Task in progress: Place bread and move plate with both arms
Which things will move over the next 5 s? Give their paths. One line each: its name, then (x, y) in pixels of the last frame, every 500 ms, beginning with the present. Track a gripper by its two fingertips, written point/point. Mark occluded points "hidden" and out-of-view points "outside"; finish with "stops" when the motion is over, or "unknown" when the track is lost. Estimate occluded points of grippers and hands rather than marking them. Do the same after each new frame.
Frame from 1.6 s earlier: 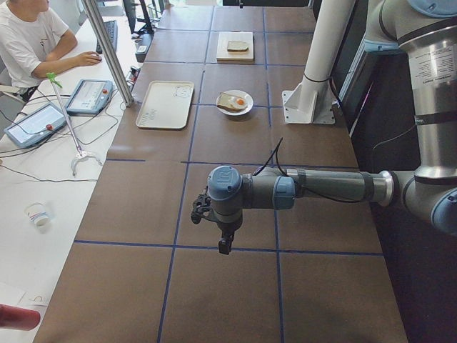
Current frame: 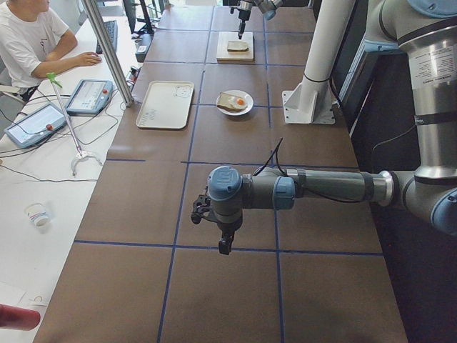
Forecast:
plain bread slice: (238, 46) (238, 46) (238, 46) (238, 47) (237, 49) (234, 51) (231, 53) (228, 64) (226, 77) (224, 90) (226, 93)
robot's right gripper: (240, 40)/(239, 37) (239, 44)/(238, 41) (239, 44)/(238, 43) (239, 45)/(238, 43) (239, 45)/(239, 44) (239, 45)/(239, 44) (234, 45)/(233, 45) (220, 50)/(220, 50) (215, 63)/(215, 63) (224, 82)/(224, 82) (233, 91)/(233, 91)

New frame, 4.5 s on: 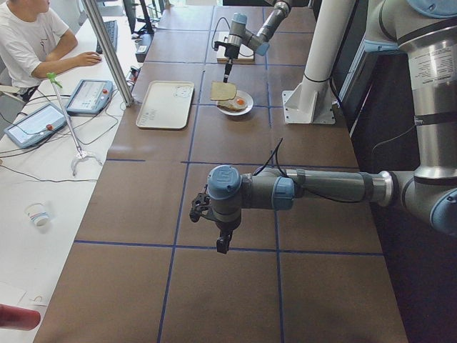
plain bread slice: (224, 91) (227, 93) (229, 95) (232, 98) stops
robot's left gripper: (226, 249)/(234, 224) (226, 249)/(234, 225) (226, 249)/(234, 225) (226, 249)/(234, 225) (226, 249)/(234, 225) (224, 248)/(232, 224) (220, 245)/(229, 221) (199, 235)/(211, 213) (182, 226)/(195, 204) (189, 205)/(201, 183) (198, 178)/(206, 156)
robot's right gripper: (224, 82)/(224, 82) (234, 91)/(233, 91) (234, 91)/(234, 91) (235, 89)/(235, 89) (234, 89)/(233, 89) (222, 75)/(223, 71) (218, 51)/(217, 46) (226, 27)/(222, 21) (237, 8)/(233, 3) (241, 5)/outside (241, 5)/outside

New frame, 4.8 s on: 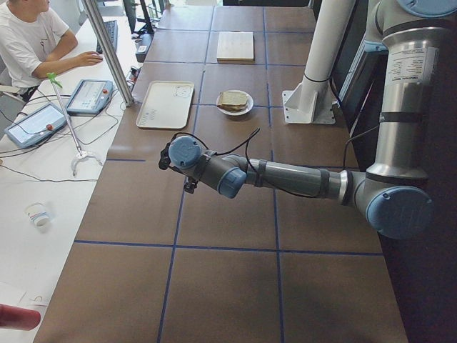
plain bread slice: (233, 99) (233, 99) (233, 99) (233, 99) (233, 99) (233, 99) (233, 98) (232, 95) (231, 90) (212, 86) (190, 84)
white round plate: (235, 103) (235, 103) (235, 103) (235, 103) (235, 103) (235, 103) (235, 102) (234, 99) (233, 93) (215, 89) (194, 87)
toast with fried egg: (231, 102) (231, 102) (231, 102) (231, 102) (231, 102) (231, 102) (231, 102) (231, 99) (230, 93) (211, 90) (190, 88)
robot's left gripper: (195, 187)/(204, 165) (206, 163)/(212, 144) (219, 137)/(221, 119) (236, 119)/(236, 103) (239, 118)/(238, 105) (239, 116)/(237, 106) (237, 117)/(236, 111) (237, 114)/(237, 112) (237, 105)/(236, 104) (226, 94)/(226, 93) (199, 99)/(199, 98)

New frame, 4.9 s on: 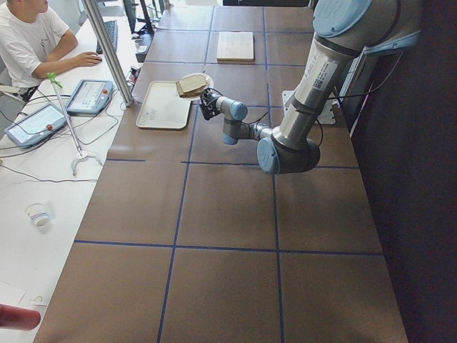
plain bread slice: (191, 84) (182, 88) (172, 93) (164, 96) stops
white round plate: (195, 86) (185, 92) (176, 97) (168, 101) stops
toast with fried egg: (191, 88) (182, 92) (172, 97) (164, 101) stops
robot's left gripper: (203, 98)/(202, 97) (179, 107)/(179, 106) (174, 107)/(173, 105) (180, 108)/(174, 95) (186, 111)/(181, 95) (186, 132)/(186, 115) (186, 155)/(194, 142) (186, 192)/(197, 175) (210, 230)/(217, 207) (221, 242)/(226, 217) (221, 242)/(226, 217)

